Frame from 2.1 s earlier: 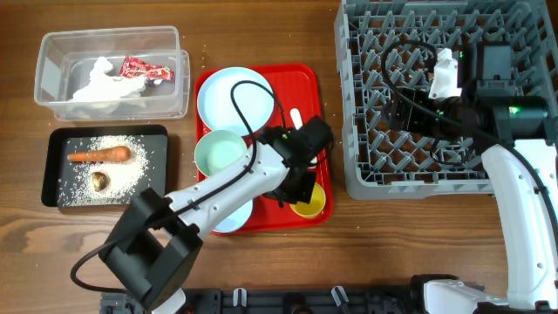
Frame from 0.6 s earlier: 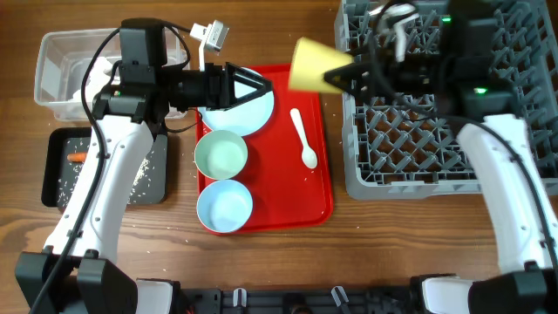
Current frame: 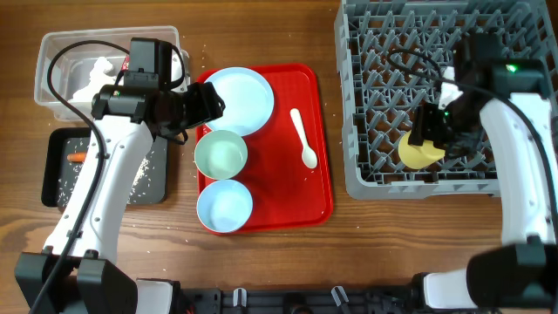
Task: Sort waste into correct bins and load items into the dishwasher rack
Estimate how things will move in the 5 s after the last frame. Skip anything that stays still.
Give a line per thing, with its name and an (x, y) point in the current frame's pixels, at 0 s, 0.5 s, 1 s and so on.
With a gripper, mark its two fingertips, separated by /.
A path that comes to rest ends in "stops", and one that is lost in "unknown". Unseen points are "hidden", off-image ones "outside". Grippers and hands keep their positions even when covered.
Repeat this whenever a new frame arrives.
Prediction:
yellow cup: (420, 150) (408, 167) stops
green bowl: (221, 154) (221, 154) (221, 154) (223, 154) hidden hidden (391, 21) (382, 26) (371, 33) (367, 36) (367, 36)
light blue bowl: (225, 206) (225, 206) (225, 206) (225, 208) (226, 212) (226, 212) (226, 212) (226, 212) (226, 212) (230, 206) (237, 196)
robot's left gripper: (194, 116)/(223, 105) (191, 118)/(223, 107) (140, 127)/(171, 109) (116, 138)/(150, 112) stops
robot's right gripper: (411, 142)/(442, 149) (397, 133)/(439, 143) (256, 107)/(280, 106) (244, 157)/(249, 157) (342, 68)/(342, 68) outside (401, 5)/(401, 5) (355, 22)/outside (310, 60)/(341, 33) (239, 191)/(269, 188) (258, 204)/(258, 204)

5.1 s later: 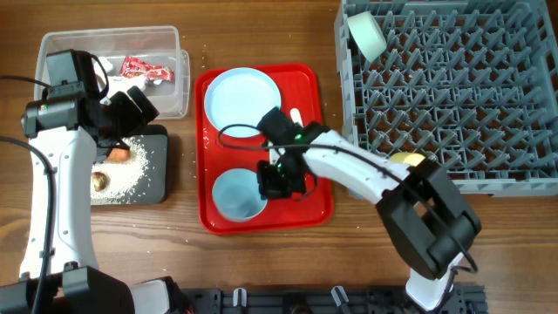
light blue bowl: (239, 194) (290, 155) (341, 115) (392, 76) (372, 105) hidden hidden (371, 107) stops
robot's right gripper: (264, 197)/(264, 197) (437, 85)/(438, 85) (413, 49)/(414, 49) (393, 69)/(396, 64) (344, 68)/(370, 39) (255, 123)/(282, 108) (273, 92)/(290, 90) (271, 106)/(278, 107) (285, 96)/(286, 96) (500, 11)/(501, 11) (457, 13)/(457, 13)

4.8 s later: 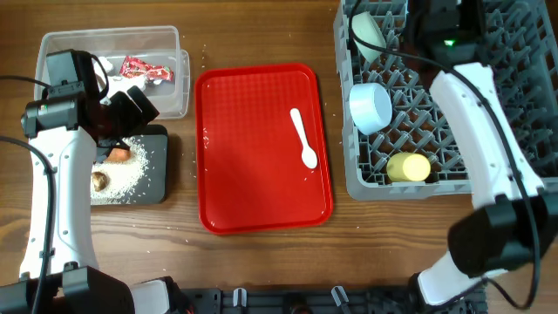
white plastic spoon: (303, 139) (303, 139) (303, 139) (303, 139) (304, 141) (341, 131) (416, 108) (401, 122) stops
robot's right gripper: (473, 5)/(473, 4) (439, 23)/(469, 11) (311, 85)/(346, 66) (292, 157)/(312, 148) (299, 148)/(305, 146) (304, 129)/(306, 128) (431, 107)/(434, 108) (403, 114)/(431, 114) (422, 86)/(476, 92) (408, 140)/(455, 143) (400, 159)/(444, 161)

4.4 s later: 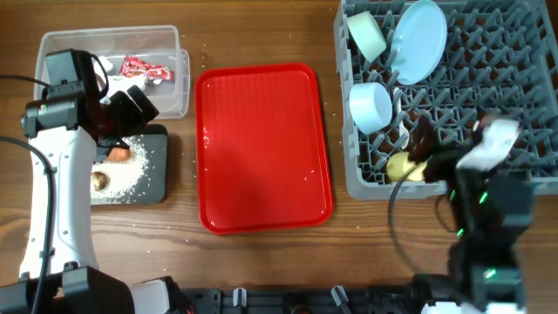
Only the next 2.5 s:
robot's left gripper: (115, 140)/(151, 111) (115, 140)/(151, 111) (115, 140)/(151, 111) (127, 121)/(178, 115) (142, 160)/(188, 160) (149, 167)/(192, 165)
robot's right gripper: (420, 119)/(470, 124) (400, 159)/(444, 161) stops

